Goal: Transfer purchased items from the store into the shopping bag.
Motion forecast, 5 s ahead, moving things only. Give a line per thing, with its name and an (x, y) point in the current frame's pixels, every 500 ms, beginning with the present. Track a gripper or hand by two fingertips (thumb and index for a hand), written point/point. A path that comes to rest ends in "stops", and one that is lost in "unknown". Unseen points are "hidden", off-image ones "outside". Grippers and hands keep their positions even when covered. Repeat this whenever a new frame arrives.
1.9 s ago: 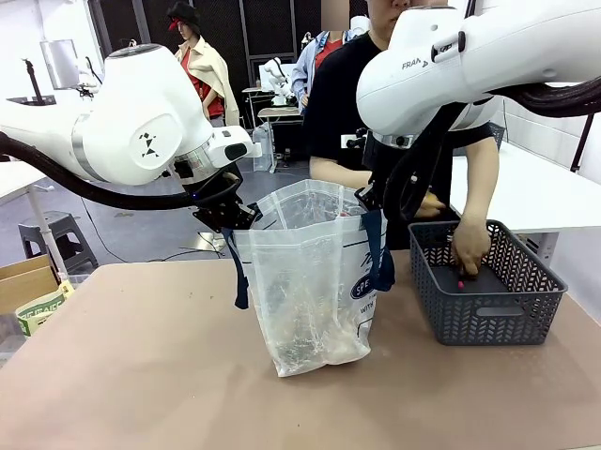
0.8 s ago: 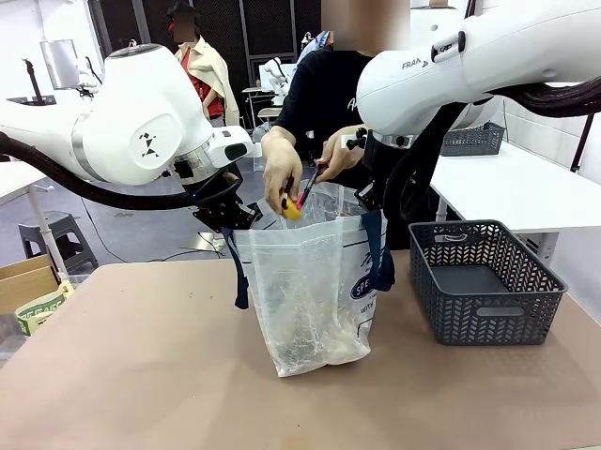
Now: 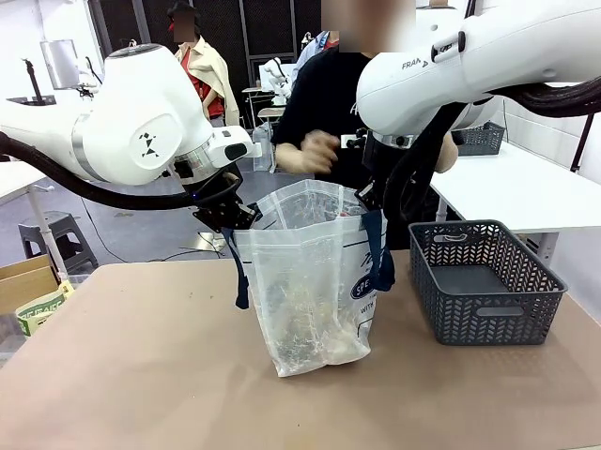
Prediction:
translucent shopping bag with navy handles: (311, 277) (311, 277) (311, 277) (311, 277) (311, 277) (312, 277) (313, 277) (317, 278) (320, 279) stops
gray perforated plastic basket: (485, 283) (485, 283) (485, 283) (485, 283) (484, 281) (482, 269) (479, 258) (492, 209) (508, 177) (526, 169) (534, 171)
hand on the left: (331, 140)/(339, 144) (316, 200)/(310, 212) (317, 201)/(311, 214) (318, 203)/(312, 216) (321, 205)/(317, 218) (335, 206)/(336, 220) (349, 208)/(355, 221) (414, 184)/(422, 199) (467, 168)/(478, 183) (504, 165)/(516, 177) (507, 166)/(517, 178)
hand on the right: (423, 157)/(419, 166) (437, 224)/(443, 239) (435, 225)/(441, 239) (433, 227)/(439, 240) (432, 225)/(439, 238) (440, 212)/(444, 228) (447, 200)/(450, 217) (441, 169)/(450, 178) (447, 150)/(460, 154) (469, 149)/(484, 153) (473, 151)/(482, 158)
robot's left gripper: (245, 247)/(244, 247) (245, 247)/(244, 247) (245, 247)/(244, 247) (245, 247)/(244, 247) (245, 247)/(244, 247) (245, 247)/(244, 247) (248, 245)/(248, 245) (257, 242)/(257, 242) (274, 241)/(274, 241) (276, 241)/(275, 241) (287, 238)/(286, 238)
robot's right gripper: (378, 231)/(378, 231) (378, 231)/(378, 231) (378, 231)/(378, 231) (378, 231)/(378, 231) (378, 231)/(378, 231) (378, 231)/(378, 231) (376, 231)/(375, 232) (373, 234)/(373, 234) (367, 237)/(366, 237) (366, 236)/(365, 235) (347, 231)/(346, 231)

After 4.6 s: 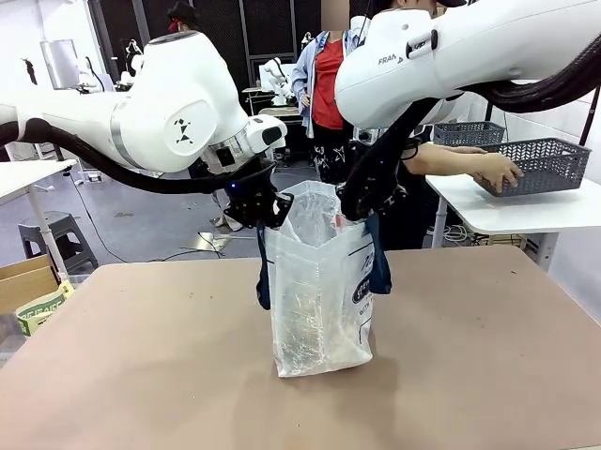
gray perforated plastic basket: (530, 168) (535, 172) (541, 176) stops
gray perforated plastic basket: (469, 139) (469, 139) (469, 139) (469, 139) (469, 139) (469, 139) (469, 139) (469, 139) (467, 140) (465, 143) (491, 152)
hand on the left: (511, 164)/(523, 175) (507, 166)/(515, 178) (502, 168)/(507, 182) (458, 207)/(457, 221) (399, 258)/(392, 271) (388, 260)/(382, 272) (393, 259)/(386, 271) (397, 257)/(391, 270) stops
hand on the right: (473, 149)/(488, 153) (473, 151)/(480, 159) (472, 153)/(472, 165) outside outside outside outside (416, 148)/(420, 154) (429, 143)/(431, 149) (452, 135)/(451, 142) (473, 144)/(472, 152)
robot's left gripper: (277, 241)/(277, 241) (289, 238)/(289, 238) (295, 237)/(295, 237) (304, 238)/(303, 238) (310, 238)/(308, 238) (332, 229)/(308, 233) (342, 207)/(301, 218) (344, 209)/(302, 221) (337, 239)/(295, 244) (329, 244)/(302, 246) (319, 244)/(311, 245)
robot's right gripper: (364, 234)/(364, 234) (342, 231)/(342, 231) (334, 231)/(334, 231) (330, 232)/(329, 232) stops

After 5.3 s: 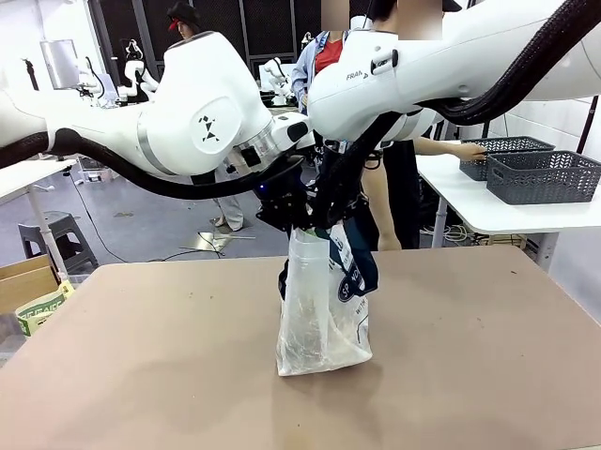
translucent shopping bag with navy handles: (325, 286) (325, 285) (326, 284) (326, 282) (326, 282) (326, 282) (326, 282) (318, 278) (310, 273) (295, 266) (256, 249)
hand on the left: (401, 256)/(394, 269) (400, 256)/(393, 269) (399, 256)/(393, 269) (400, 256)/(393, 269) (402, 257)/(396, 270) (405, 258)/(398, 272) (408, 260)/(401, 273) (414, 263)/(408, 276) (421, 266)/(414, 279) (426, 268)/(420, 281) (426, 268)/(419, 281)
hand on the right: (485, 149)/(485, 157) (473, 145)/(474, 153) (463, 142)/(465, 150) outside outside outside outside outside outside outside outside
robot's left gripper: (314, 243)/(313, 243) (311, 240)/(310, 240) (310, 241)/(310, 241) (310, 240)/(309, 240) (310, 240)/(309, 240) (309, 242)/(308, 242) (309, 242)/(308, 242) (309, 242)/(308, 242) (294, 252)/(293, 252) (282, 216)/(282, 216) (246, 194)/(246, 194)
robot's right gripper: (326, 234)/(325, 234) (325, 229)/(318, 226) (347, 214)/(318, 202) (387, 194)/(350, 175) (433, 187)/(406, 183) (444, 191)/(420, 188) stops

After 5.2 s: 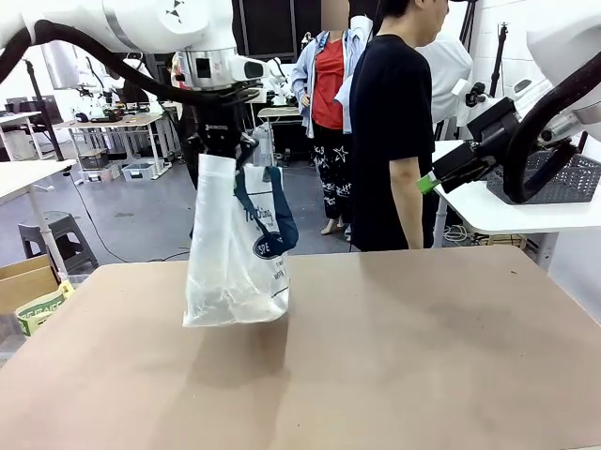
translucent shopping bag with navy handles: (240, 242) (181, 223) (138, 217) (136, 225) (128, 229) (112, 227) (97, 232) (88, 244) (88, 263) (90, 273) (89, 274)
robot's left gripper: (230, 189)/(230, 189) (175, 170)/(174, 170) (121, 165)/(120, 165) (115, 175)/(114, 174) (115, 179)/(115, 179) (92, 175)/(91, 175) (81, 182)/(80, 182) (71, 202)/(70, 202) (63, 222)/(63, 222) (60, 232)/(59, 232) (61, 232)/(60, 232)

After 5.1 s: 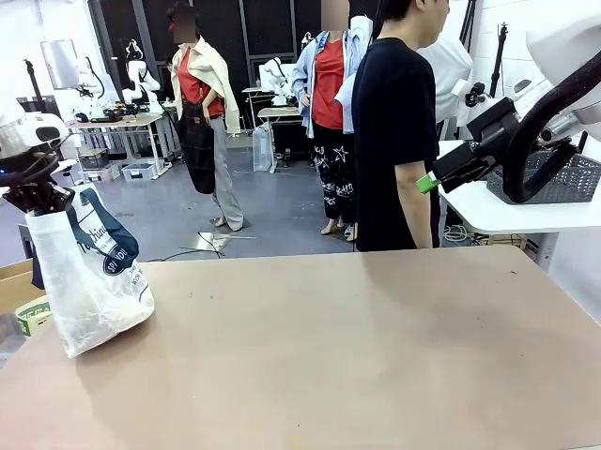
hand on the left: (434, 270)/(427, 283) (433, 268)/(426, 281) (432, 266)/(425, 279) (427, 264)/(420, 277) (421, 262)/(414, 275) (415, 260)/(409, 273) (414, 260)/(408, 273) (416, 260)/(410, 273) (419, 258)/(412, 271) stops
robot's left gripper: (61, 232)/(60, 232) (61, 232)/(60, 232) (67, 233)/(52, 232) (74, 229)/(41, 226) (75, 215)/(34, 211) (76, 198)/(35, 194) (80, 197)/(39, 192) (80, 197)/(39, 193) (92, 188)/(60, 180) (143, 166)/(136, 158) (187, 160)/(190, 149)

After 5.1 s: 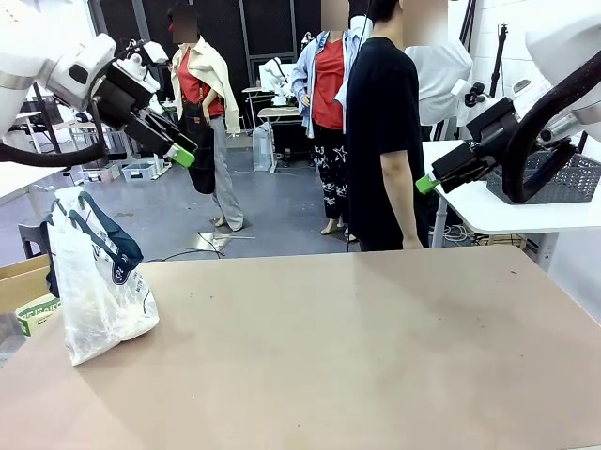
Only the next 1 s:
robot's left gripper: (191, 163)/(194, 151) (197, 185)/(204, 171) (197, 187)/(204, 173)

